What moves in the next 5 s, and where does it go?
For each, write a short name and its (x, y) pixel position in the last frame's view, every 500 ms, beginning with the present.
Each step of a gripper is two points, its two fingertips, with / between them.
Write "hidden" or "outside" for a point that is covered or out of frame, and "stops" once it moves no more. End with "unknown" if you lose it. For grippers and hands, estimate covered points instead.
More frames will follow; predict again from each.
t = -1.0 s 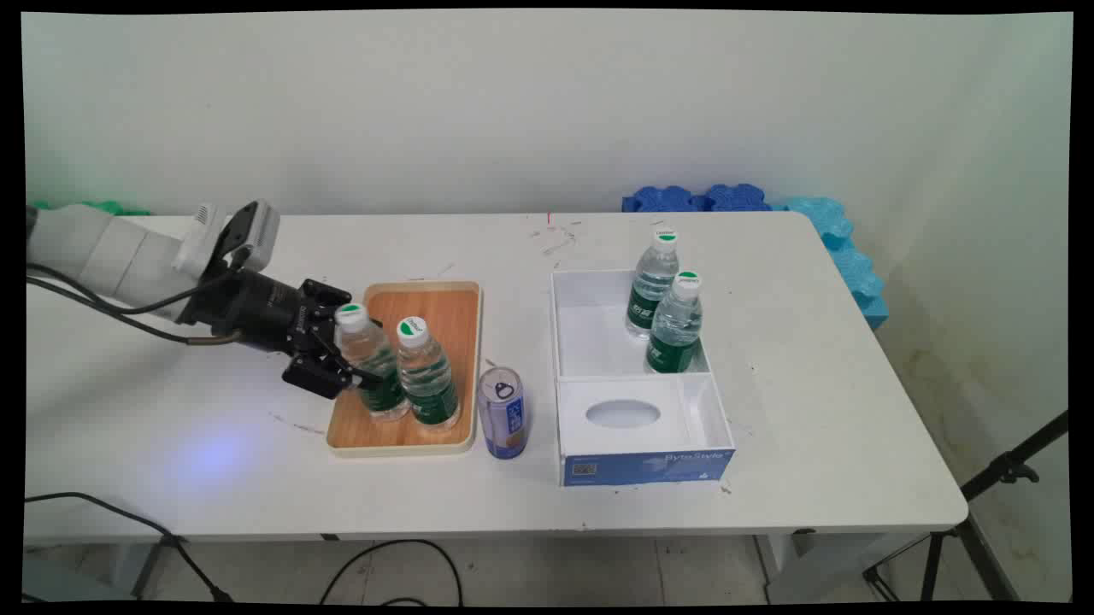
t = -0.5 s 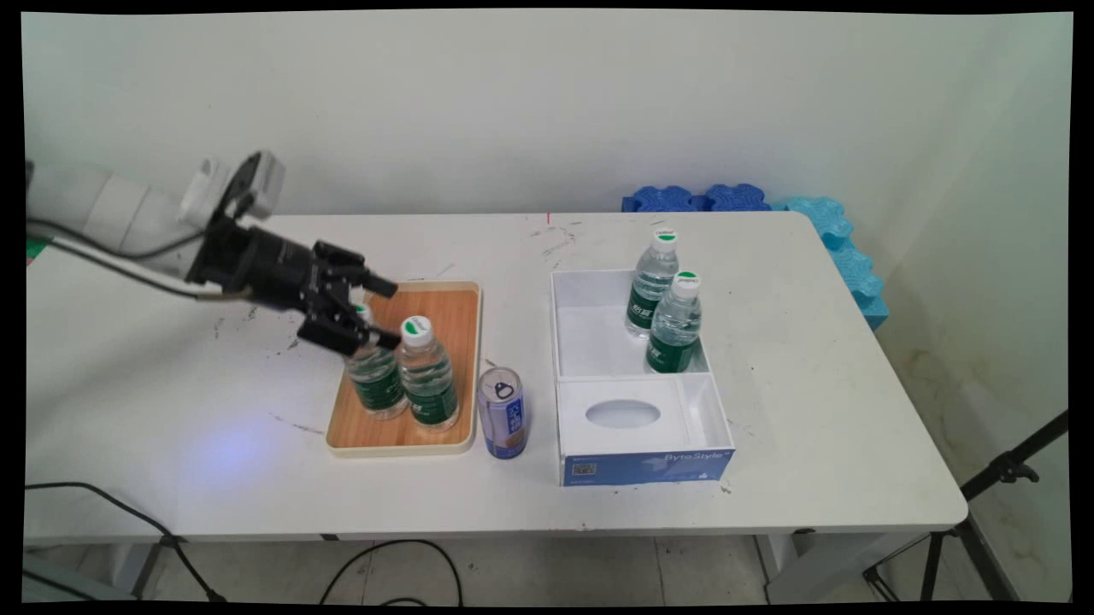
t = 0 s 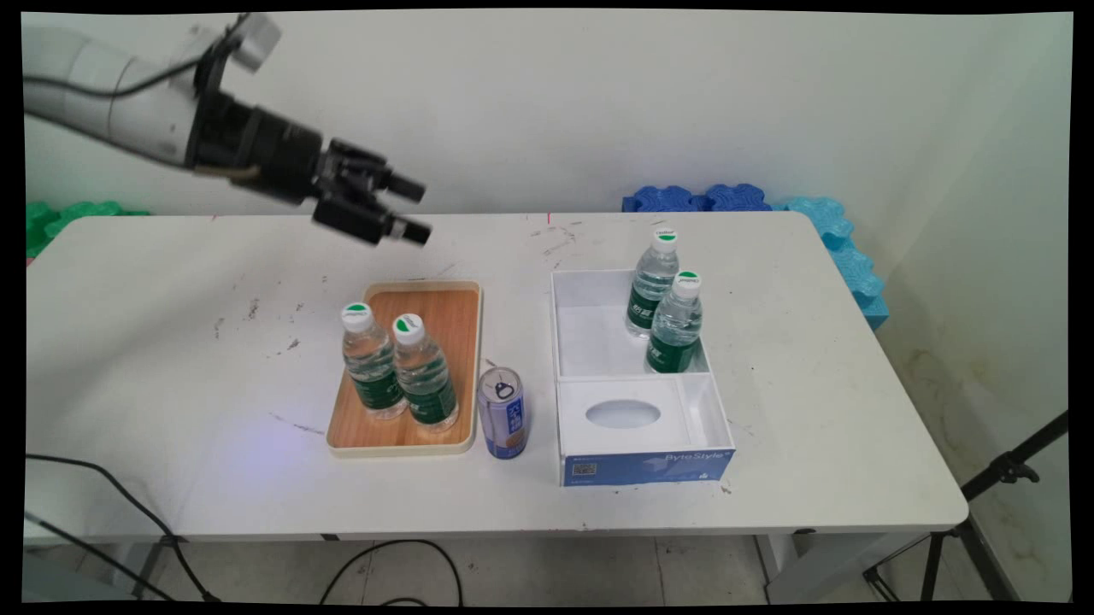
water bottle with green label: (675, 328) (675, 328) (675, 328) (675, 328) (677, 327) (680, 325) (637, 281) (559, 220) (451, 220) (406, 264) (414, 283)
black robot gripper: (427, 236)/(422, 193) (544, 241)/(532, 194) (628, 280)/(611, 228) (663, 317)/(645, 263) (676, 325)/(659, 280) (686, 325)/(674, 293) (641, 276)/(632, 247) (554, 214)/(551, 185) (444, 214)/(444, 184) (401, 262)/(399, 232) (409, 282)/(407, 252)

